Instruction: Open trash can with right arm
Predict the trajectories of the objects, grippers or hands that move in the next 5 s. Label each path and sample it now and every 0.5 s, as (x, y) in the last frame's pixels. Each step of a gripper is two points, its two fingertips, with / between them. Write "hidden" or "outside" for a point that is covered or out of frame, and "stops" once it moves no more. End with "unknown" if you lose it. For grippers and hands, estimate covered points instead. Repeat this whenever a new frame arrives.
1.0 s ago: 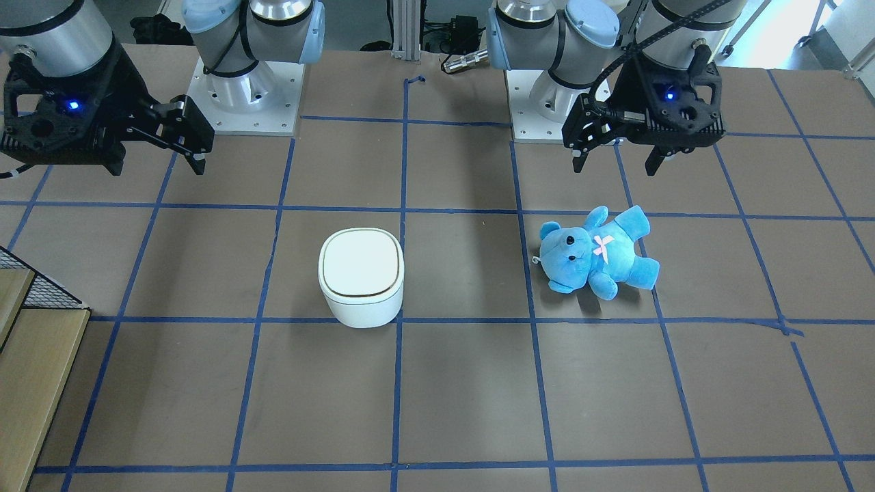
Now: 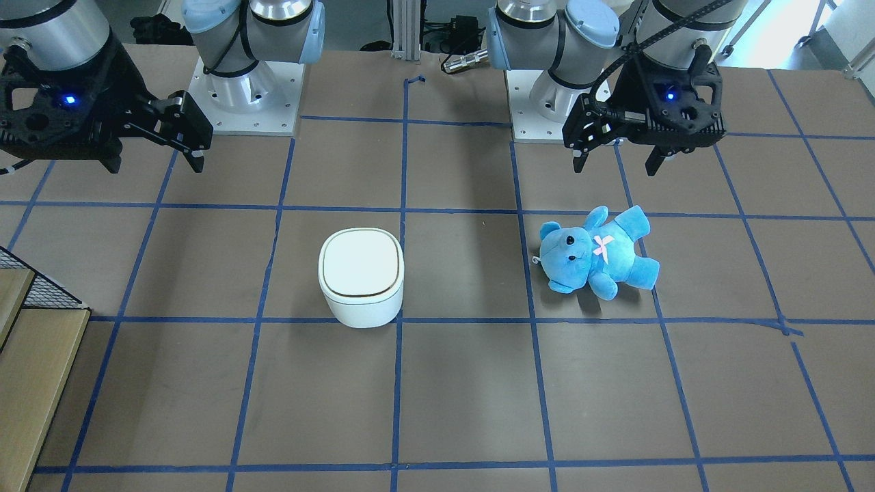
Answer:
robot's right gripper: (198, 167)/(121, 167) (243, 172)/(168, 173) (349, 177)/(286, 175) (347, 192)/(336, 191) (350, 221)/(350, 221) (335, 245)/(335, 245) (327, 250)/(327, 250) (343, 244)/(342, 244) (353, 246)/(353, 246) (352, 250)/(352, 250) (351, 256)/(351, 256)

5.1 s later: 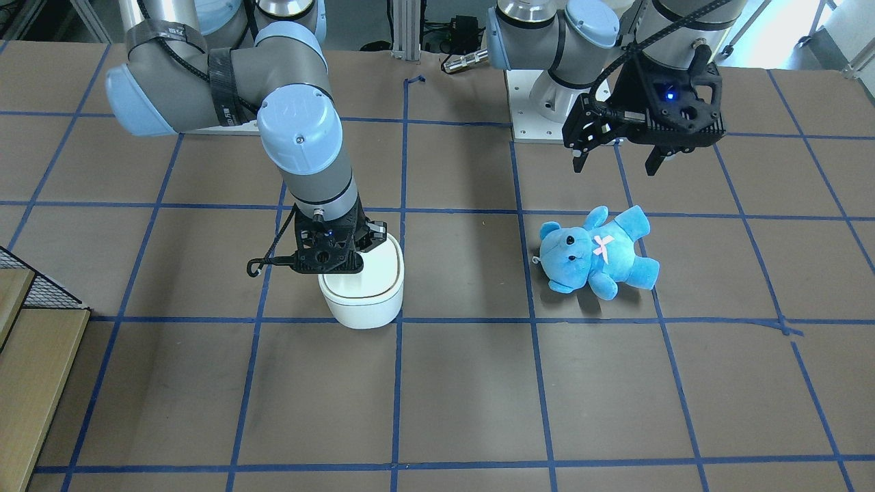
robot's right gripper: (351, 257)/(351, 257) (350, 259)/(350, 259) (347, 246)/(346, 246) (339, 219)/(334, 219) (332, 220)/(274, 219) (241, 226)/(158, 228) (184, 230)/(97, 234) (177, 229)/(90, 234) (173, 222)/(89, 227) (182, 197)/(100, 200) (211, 193)/(132, 193)

